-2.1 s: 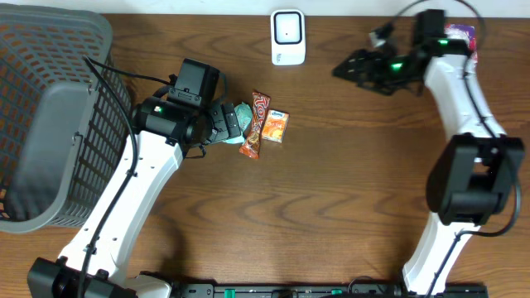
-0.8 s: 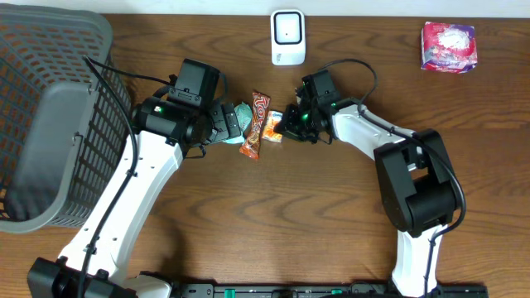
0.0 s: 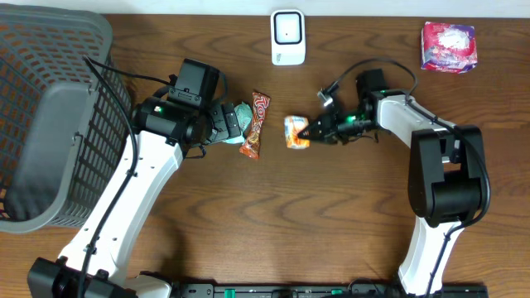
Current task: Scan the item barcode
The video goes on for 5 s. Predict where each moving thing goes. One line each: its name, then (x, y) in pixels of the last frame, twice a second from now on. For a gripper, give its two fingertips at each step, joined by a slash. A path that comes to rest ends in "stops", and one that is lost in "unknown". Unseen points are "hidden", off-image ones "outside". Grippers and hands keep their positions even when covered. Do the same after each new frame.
small orange box: (296, 132) (294, 69) (292, 31) (291, 31) (290, 30) hidden (468, 84) (462, 87) (457, 89) stops
right gripper: (301, 138)/(299, 132) (292, 75)/(297, 68) (287, 36)/(295, 30) (287, 36)/(295, 29) (287, 36)/(294, 28) (339, 32)/(345, 23) (426, 63)/(426, 52) (457, 79)/(449, 66) (359, 80)/(350, 70) (284, 98)/(282, 93) (261, 117)/(268, 116)

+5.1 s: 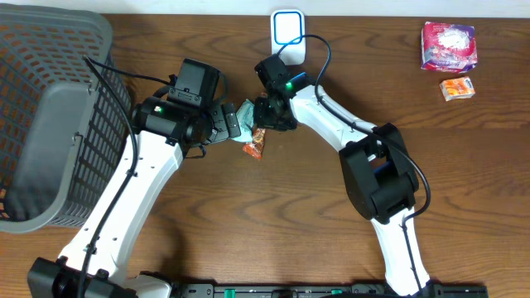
red-orange candy bar: (259, 126) (278, 101) (287, 31) hidden hidden (472, 123) stops
teal packet: (243, 121) (246, 119) (246, 119) (246, 119) (246, 119) (246, 119) (246, 119) (247, 119) (260, 116) (272, 113) (283, 110)
right gripper: (256, 121)/(265, 121) (274, 98)/(283, 99) (282, 33)/(291, 33) (320, 25)/(329, 23) (388, 48)/(388, 41) (424, 72)/(415, 61) (301, 70)/(294, 61) (246, 108)/(253, 94) (258, 107)/(266, 102) (269, 107)/(278, 109) (276, 109)/(285, 109)

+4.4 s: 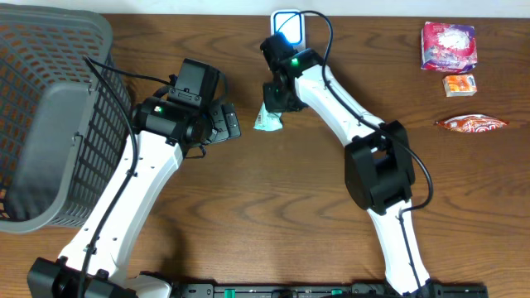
teal packet: (270, 113) (281, 111) (294, 106) (322, 90) (320, 115) (316, 121) (319, 120) (320, 117) (365, 108) (410, 99) (445, 94)
right gripper: (267, 107)/(277, 108) (274, 109)/(284, 109) (284, 108)/(294, 107) (310, 90)/(320, 85) (301, 105)/(316, 100) (320, 117)/(321, 107) (316, 114)/(323, 109) (314, 115)/(323, 113) (359, 105)/(368, 104) (403, 94)/(412, 95) (442, 84)/(449, 83)

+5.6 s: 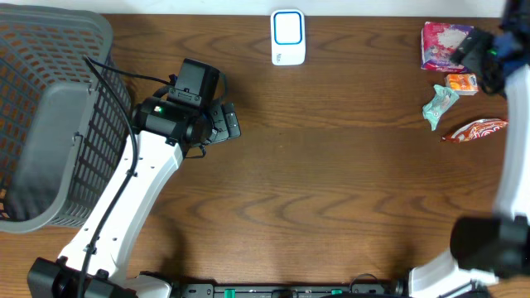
left gripper: (229, 108)/(235, 134) (229, 108)/(235, 134) (229, 108)/(235, 134) (229, 108)/(235, 134) (229, 108)/(235, 134) (229, 108)/(235, 134) (229, 108)/(235, 134) (229, 108)/(235, 134) (223, 113)/(233, 137) (191, 135)/(221, 149) (160, 157)/(206, 160)
right gripper: (460, 69)/(453, 56) (414, 177)/(427, 147) (413, 187)/(426, 157) (405, 190)/(425, 163) (389, 181)/(423, 165) (373, 171)/(421, 166) (374, 171)/(422, 166) (375, 171)/(424, 166) stops

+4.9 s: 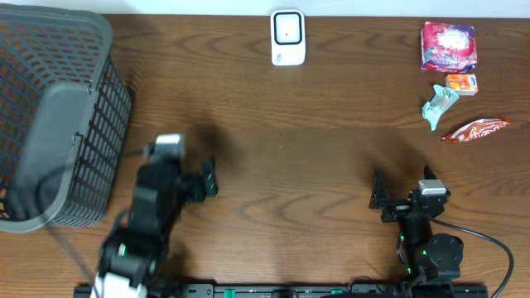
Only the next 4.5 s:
left gripper: (166, 153)/(211, 159) (137, 172)/(183, 165) (127, 173)/(171, 163) (127, 171)/(174, 165) stops

